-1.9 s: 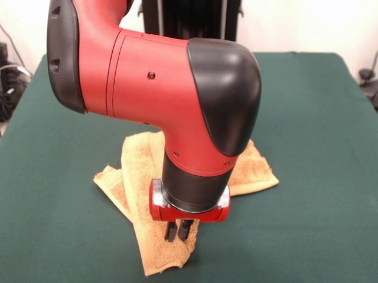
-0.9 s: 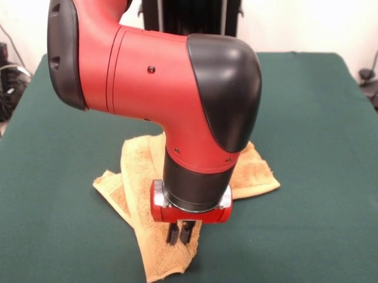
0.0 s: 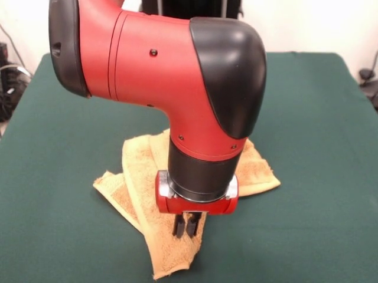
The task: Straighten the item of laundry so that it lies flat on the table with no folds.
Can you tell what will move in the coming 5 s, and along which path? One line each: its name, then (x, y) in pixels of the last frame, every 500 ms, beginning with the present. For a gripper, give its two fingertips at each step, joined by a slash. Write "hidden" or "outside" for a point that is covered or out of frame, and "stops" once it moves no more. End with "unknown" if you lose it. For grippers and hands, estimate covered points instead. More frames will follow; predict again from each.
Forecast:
orange towel: (181, 187) (181, 187) (181, 186) (181, 184) (181, 183) (181, 183) (181, 183) (182, 180) (184, 177) stops
gripper: (188, 238)/(188, 238) (189, 237)/(189, 237) (190, 234)/(190, 234) (190, 225)/(190, 225) (189, 221)/(189, 221) (189, 219)/(189, 219) (189, 218)/(189, 218) (196, 212)/(196, 212) (201, 201)/(201, 201) stops

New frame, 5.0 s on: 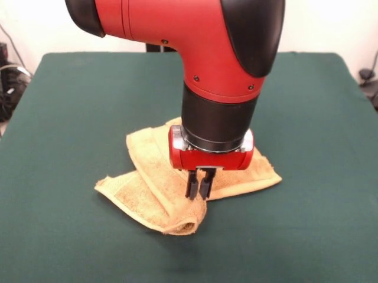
orange towel: (184, 175) (183, 170) (182, 165) (181, 165) (181, 164) (181, 164) (180, 164) (179, 162) (178, 160) stops
gripper: (200, 198)/(200, 198) (196, 185)/(196, 185) (185, 181)/(185, 181) (174, 181)/(174, 181) (173, 179)/(173, 179) (172, 178)/(172, 178) (168, 176)/(168, 176) (154, 170)/(154, 170) (140, 164)/(140, 164) (142, 160)/(142, 160) (142, 159)/(142, 159)

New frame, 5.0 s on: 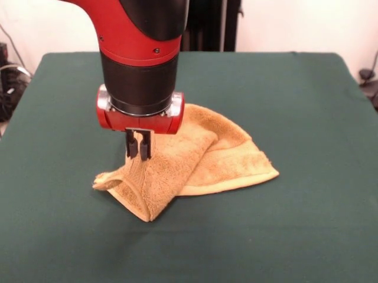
orange towel: (178, 159) (175, 159) (164, 161) (155, 163) (147, 164) (137, 166) (132, 166) (132, 168) stops
gripper: (142, 159)/(142, 159) (139, 153)/(139, 153) (119, 146)/(119, 146) (111, 139)/(111, 139) (102, 134)/(102, 134) (83, 137)/(83, 137) (68, 145)/(68, 145) (67, 157)/(67, 157) (70, 161)/(70, 161) (74, 160)/(74, 160) (74, 160)/(74, 160)

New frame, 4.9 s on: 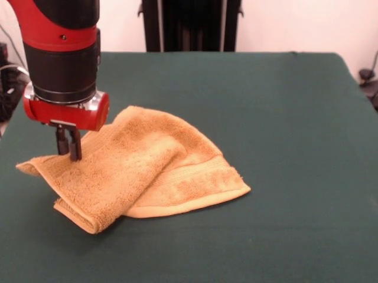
gripper: (74, 160)/(74, 160) (83, 161)/(67, 158) (93, 160)/(67, 155) (110, 150)/(85, 146) (131, 158)/(107, 154) (158, 163)/(134, 161) (162, 167)/(139, 164) stops

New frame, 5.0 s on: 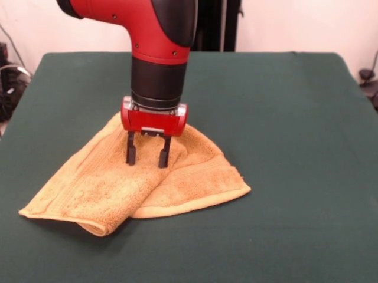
gripper: (162, 167)/(138, 165) (160, 150)/(137, 147) (157, 117)/(133, 114) (158, 118)/(134, 115) (163, 124)/(139, 121) (164, 133)/(141, 131) (162, 147)/(140, 145) (161, 159)/(139, 157) stops

